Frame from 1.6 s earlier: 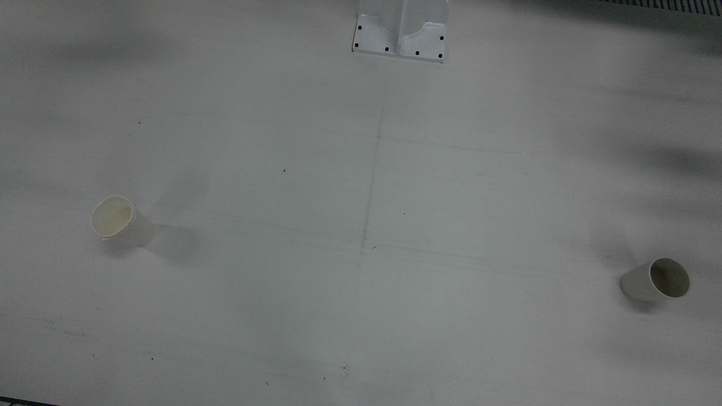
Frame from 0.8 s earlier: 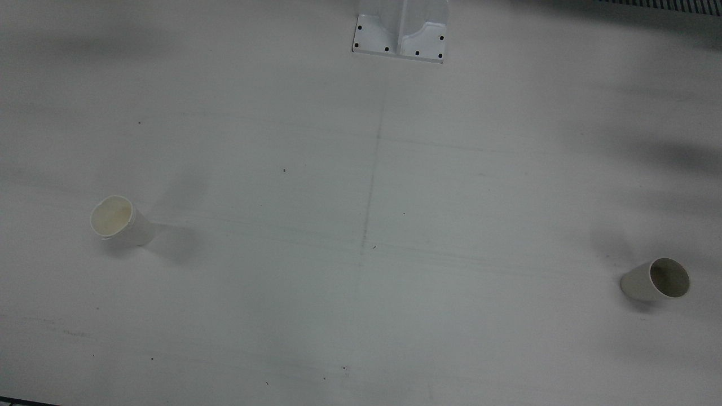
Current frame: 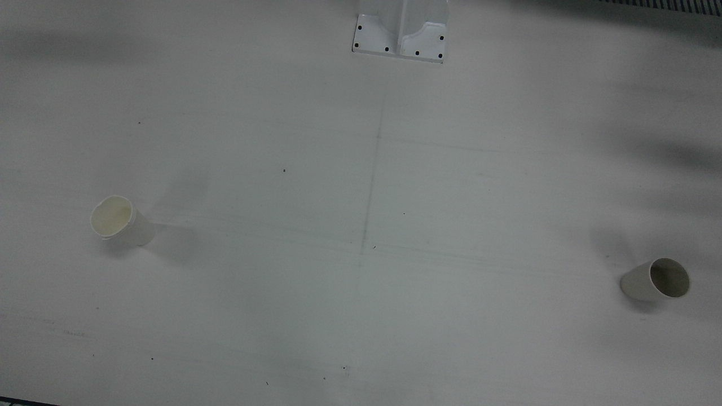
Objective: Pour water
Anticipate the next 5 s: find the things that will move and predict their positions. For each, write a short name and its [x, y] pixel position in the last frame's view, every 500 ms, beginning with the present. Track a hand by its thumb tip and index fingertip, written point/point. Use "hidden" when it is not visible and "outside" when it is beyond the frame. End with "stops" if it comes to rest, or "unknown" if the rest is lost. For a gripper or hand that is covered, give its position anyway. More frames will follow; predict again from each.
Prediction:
right robot hand: outside outside outside outside outside [689, 232]/[721, 334] [680, 234]/[715, 336] [669, 234]/[701, 338] [660, 235]/[688, 339] [653, 236]/[678, 338] [647, 238]/[669, 336]

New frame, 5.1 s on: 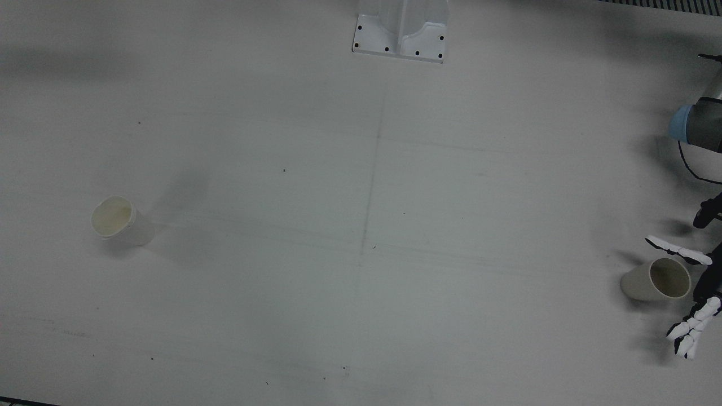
off-white paper cup: [654, 280] [654, 280] [654, 280] [655, 277] [657, 274] [658, 271] [661, 263] [664, 254] [670, 249] [676, 246] [681, 243]
left robot hand: outside outside outside outside outside outside outside [41, 178]/[0, 231] [67, 178]/[3, 233] [96, 177]/[6, 235] [117, 179]/[10, 238]
right robot hand: [646, 238]/[668, 336] [642, 238]/[658, 330] [639, 238]/[648, 323] [637, 241]/[644, 313] [637, 245]/[642, 300] [637, 249]/[640, 288] [640, 244]/[642, 278] [643, 236]/[645, 269] [648, 232]/[650, 265] [653, 229]/[656, 262] [657, 226]/[660, 259]

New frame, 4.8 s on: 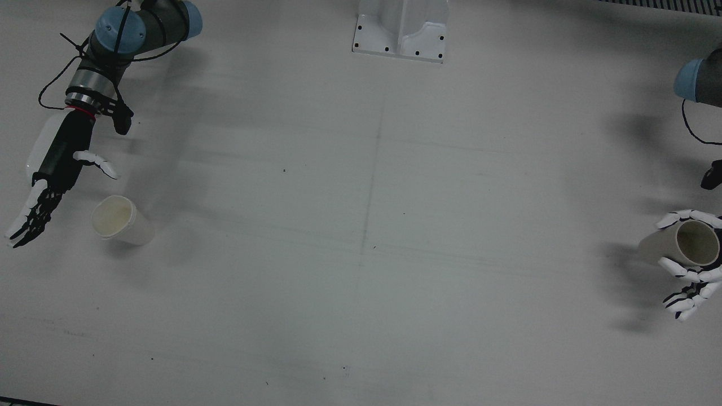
white stacked paper cup: [122, 222] [122, 222] [122, 222] [122, 223] [122, 223] [123, 223] [125, 222] [126, 216] [116, 207] [88, 194] [77, 179]
off-white paper cup: [680, 244] [681, 243] [682, 242] [684, 241] [686, 240] [687, 240] [687, 240] [687, 240] [672, 239] [637, 235] [573, 220]
left robot hand: [115, 177]/[8, 237] [122, 182]/[14, 241] [128, 187]/[21, 244] [135, 196]/[29, 252] [142, 206]/[40, 259] [155, 209]/[72, 263] [164, 212]/[101, 261] [162, 214]/[122, 241] [151, 212]/[122, 225] [128, 202]/[94, 214] [121, 189]/[83, 200]
right robot hand: [657, 227]/[660, 259] [658, 226]/[661, 259] [660, 226]/[662, 258] [662, 224]/[664, 257] [664, 223]/[667, 256] [664, 223]/[669, 256] [664, 223]/[670, 256] [664, 223]/[670, 256] [650, 221]/[654, 254] [616, 216]/[617, 248] [556, 199]/[549, 232]

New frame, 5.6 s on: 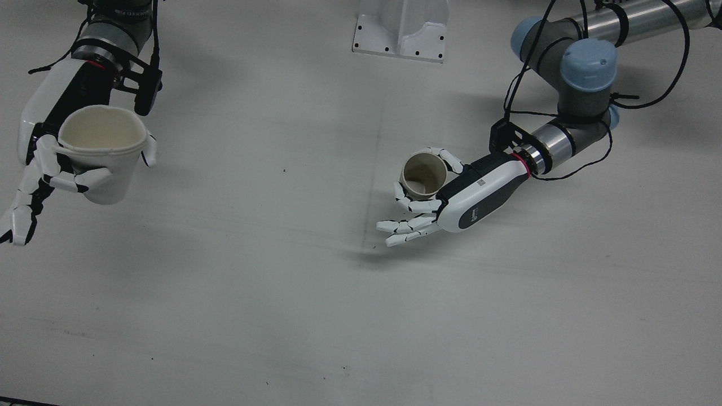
white stacked paper cup: [104, 152] [212, 149] [252, 134] [293, 119] [302, 151] [303, 195] stops
off-white paper cup: [423, 177] [400, 168] [393, 162] [386, 156] [399, 167] [416, 183] [574, 258] [672, 298] [720, 316] hidden hidden
left robot hand: [149, 165]/[111, 174] [249, 160]/[220, 169] [273, 133]/[263, 161] [297, 105]/[307, 154] [281, 70]/[265, 99] [254, 32]/[200, 32] outside outside outside outside outside
right robot hand: [420, 152]/[397, 186] [400, 143]/[374, 174] [395, 137]/[366, 168] [390, 131]/[357, 163] [404, 141]/[370, 175] [422, 155]/[389, 193] [555, 237]/[551, 273] [664, 263]/[659, 295] [721, 268]/[713, 299] outside outside

